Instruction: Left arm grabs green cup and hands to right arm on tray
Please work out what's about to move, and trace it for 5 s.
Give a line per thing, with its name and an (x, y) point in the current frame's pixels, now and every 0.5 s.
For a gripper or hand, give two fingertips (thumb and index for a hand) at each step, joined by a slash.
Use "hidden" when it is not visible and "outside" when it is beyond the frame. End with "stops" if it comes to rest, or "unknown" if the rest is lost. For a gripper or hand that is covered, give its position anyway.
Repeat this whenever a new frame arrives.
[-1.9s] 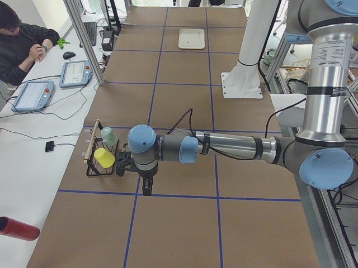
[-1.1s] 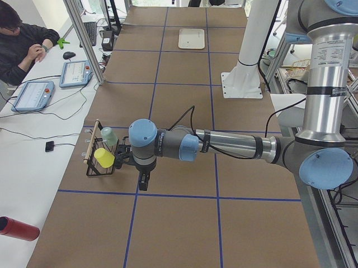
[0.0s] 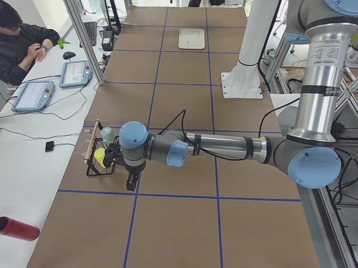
pale green cup: (109, 136) (109, 136) (109, 136) (109, 136) (109, 136) (109, 136) (109, 136) (109, 136) (108, 134) (106, 132) (104, 127)
robot's left gripper: (132, 186)/(138, 166) (119, 167)/(128, 149) (114, 141)/(122, 126) (108, 136)/(114, 122) (107, 137)/(113, 125) (105, 137)/(111, 124) (104, 139)/(111, 126) (105, 138)/(111, 127) (106, 136)/(110, 127) (103, 133)/(107, 124) (99, 129)/(104, 121)
robot's right gripper: (171, 5)/outside (169, 5)/outside (169, 9)/(166, 4) stops

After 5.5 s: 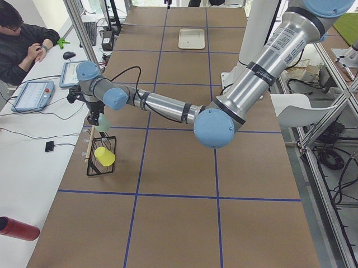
pale green cup: (102, 123) (110, 112) (117, 102) hidden hidden hidden hidden hidden hidden hidden hidden
human hand on the left: (39, 45)/(42, 49) (40, 45)/(43, 50) (41, 45)/(44, 50) (41, 46)/(44, 51) (41, 46)/(44, 51) (41, 46)/(44, 51) (41, 46)/(44, 51) (41, 46)/(44, 51) (41, 46)/(44, 51) (39, 50)/(42, 54) (33, 64)/(33, 68)
robot's left gripper: (97, 125)/(102, 116) (106, 119)/(110, 109) (114, 105)/(115, 95) (127, 87)/(126, 77) (144, 73)/(142, 62) (160, 64)/(158, 54) (171, 58)/(168, 48) (174, 51)/(168, 41) (179, 44)/(173, 35) (187, 40)/(181, 31) (190, 41)/(183, 32)
robot's right gripper: (169, 10)/(166, 5) (169, 10)/(166, 6) (165, 13)/(163, 11) (158, 18)/(159, 18) (156, 21)/(158, 23) (162, 25)/(163, 31) (175, 30)/(175, 41) (184, 30)/(184, 43) (184, 29)/(184, 42) (183, 26)/(184, 40) (183, 25)/(183, 38)

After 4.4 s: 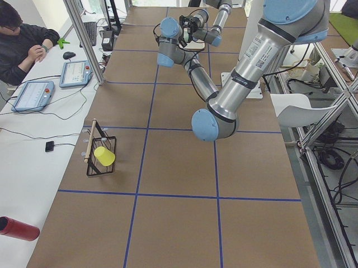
human hand on the left: (41, 46)/(44, 51) (34, 60)/(36, 64) (28, 74)/(27, 78) (23, 84)/(20, 88) (21, 84)/(18, 89) (20, 84)/(17, 90) (22, 81)/(20, 86) (25, 76)/(23, 82) (35, 68)/(34, 72) (49, 57)/(49, 61) (62, 46)/(65, 49)
human hand on the right: (38, 56)/(36, 61) outside outside outside outside (41, 50)/(45, 51) (42, 47)/(46, 48) (44, 43)/(48, 45) outside outside outside
robot's left gripper: (186, 41)/(179, 32) (189, 41)/(183, 32) (191, 41)/(185, 32) (191, 41)/(185, 32) (191, 42)/(185, 32) (191, 44)/(183, 30) (191, 43)/(183, 30) (187, 44)/(181, 29) (172, 55)/(168, 38) (155, 79)/(156, 61) (141, 105)/(146, 88)
robot's right gripper: (184, 27)/(184, 41) (183, 25)/(183, 39) (183, 28)/(183, 37) (184, 31)/(184, 34) (187, 28)/(187, 31) (188, 28)/(188, 28) (187, 30)/(187, 30) (177, 37)/(177, 38) (163, 34)/(164, 34) (158, 23)/(158, 23) (160, 20)/(160, 20)

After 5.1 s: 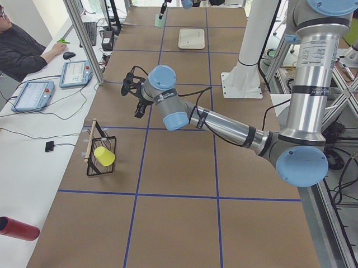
pale green cup: (160, 21) (162, 21) (167, 22) (176, 25) (184, 28) (186, 30) (186, 32) (187, 33) (187, 35) stops
robot's left gripper: (139, 108)/(145, 90) (133, 141)/(142, 125) (145, 175)/(155, 158) (154, 184)/(163, 166) stops
robot's right gripper: (160, 20)/(160, 20) (161, 20)/(161, 20) (165, 21)/(165, 21) (177, 24)/(177, 24) (185, 30)/(185, 30) (187, 32)/(187, 32) (187, 34)/(187, 34) (187, 36)/(187, 36) (186, 38)/(186, 38) (186, 39)/(185, 35) (184, 32)/(182, 25)

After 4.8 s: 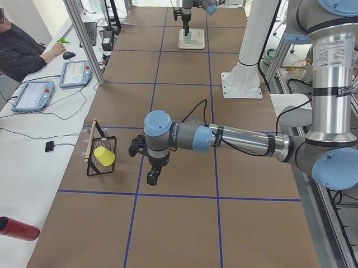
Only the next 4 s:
robot's left gripper: (154, 183)/(164, 165) (156, 184)/(164, 166) (162, 191)/(169, 173) (166, 196)/(171, 176) (169, 198)/(172, 176) stops
robot's right gripper: (186, 36)/(184, 30) (179, 25)/(177, 18) (173, 12)/(170, 6) (176, 4)/outside (181, 4)/outside stops

